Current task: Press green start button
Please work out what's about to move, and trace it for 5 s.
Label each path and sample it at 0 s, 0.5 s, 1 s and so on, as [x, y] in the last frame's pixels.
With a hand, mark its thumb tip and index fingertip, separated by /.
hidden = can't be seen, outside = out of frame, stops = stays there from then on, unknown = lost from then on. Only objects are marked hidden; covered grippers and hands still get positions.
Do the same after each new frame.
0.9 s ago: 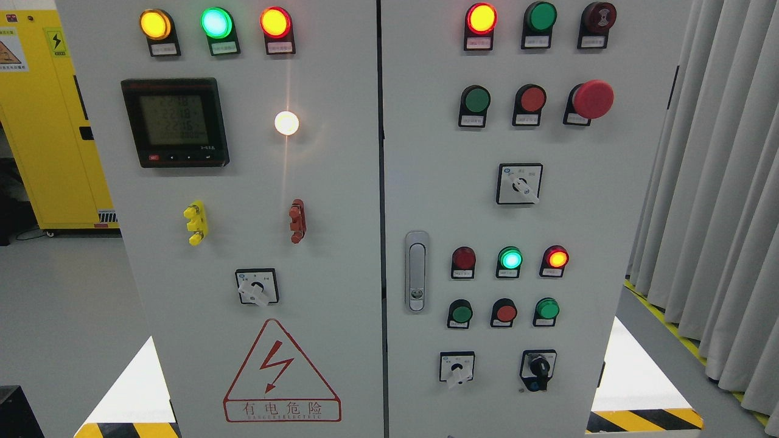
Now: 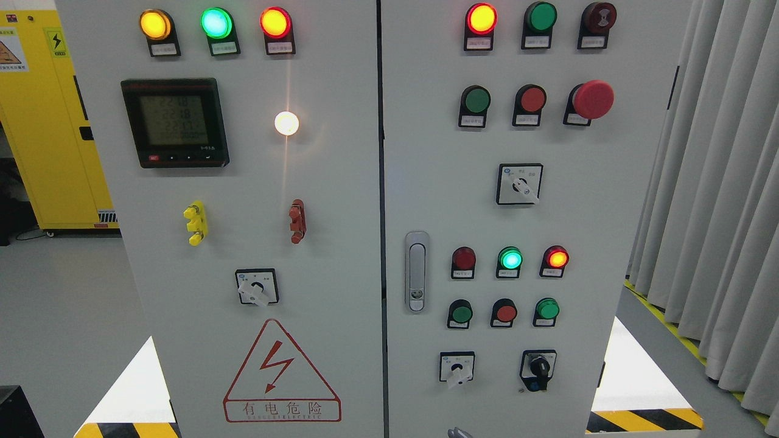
grey robot hand: [453, 437]/[449, 432] [456, 415]/[453, 386] [460, 392]/[457, 340] [463, 370]/[464, 314] [465, 369]/[465, 316] [467, 365]/[465, 314] [466, 365]/[464, 314] [469, 365]/[467, 315] [469, 363]/[462, 311] [476, 370]/[472, 318] [472, 384]/[484, 324]

